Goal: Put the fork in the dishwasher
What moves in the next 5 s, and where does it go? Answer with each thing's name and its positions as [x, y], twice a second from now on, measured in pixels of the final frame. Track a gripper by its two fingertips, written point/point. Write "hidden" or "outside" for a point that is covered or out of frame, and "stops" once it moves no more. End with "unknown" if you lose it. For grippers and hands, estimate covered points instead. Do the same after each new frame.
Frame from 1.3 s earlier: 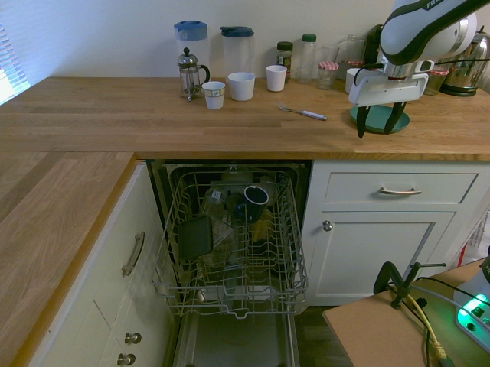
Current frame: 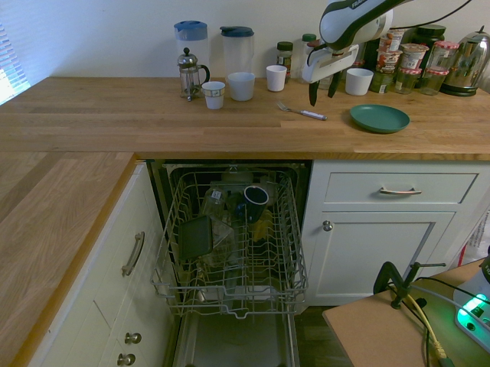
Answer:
fork with white handle: [303, 112] [303, 112] [303, 112] [303, 112] [303, 112] [303, 113] [304, 105] [298, 97] [292, 109] [281, 133] [273, 166]
robot gripper: [313, 106]/[330, 98] [301, 112]/[315, 104] [296, 116]/[308, 108] [294, 118]/[305, 111] [296, 117]/[303, 112] [299, 116]/[303, 113] [302, 107]/[305, 105] [296, 99]/[300, 97] [289, 110]/[294, 109] [277, 133]/[282, 132] [269, 166]/[274, 166]

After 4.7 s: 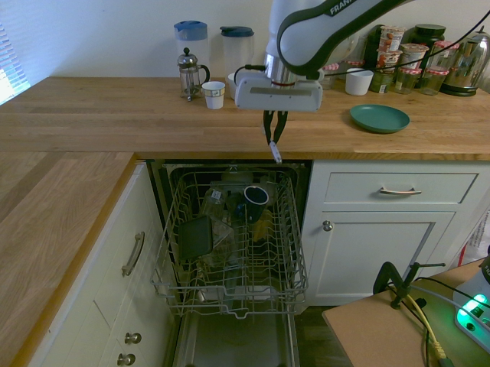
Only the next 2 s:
fork with white handle: [273, 144] [273, 185] [273, 226] [271, 240] [269, 240]
robot gripper: [269, 144]/[274, 144] [269, 185]/[275, 185] [269, 225]/[276, 225] [268, 238]/[273, 238] [265, 238]/[271, 238]

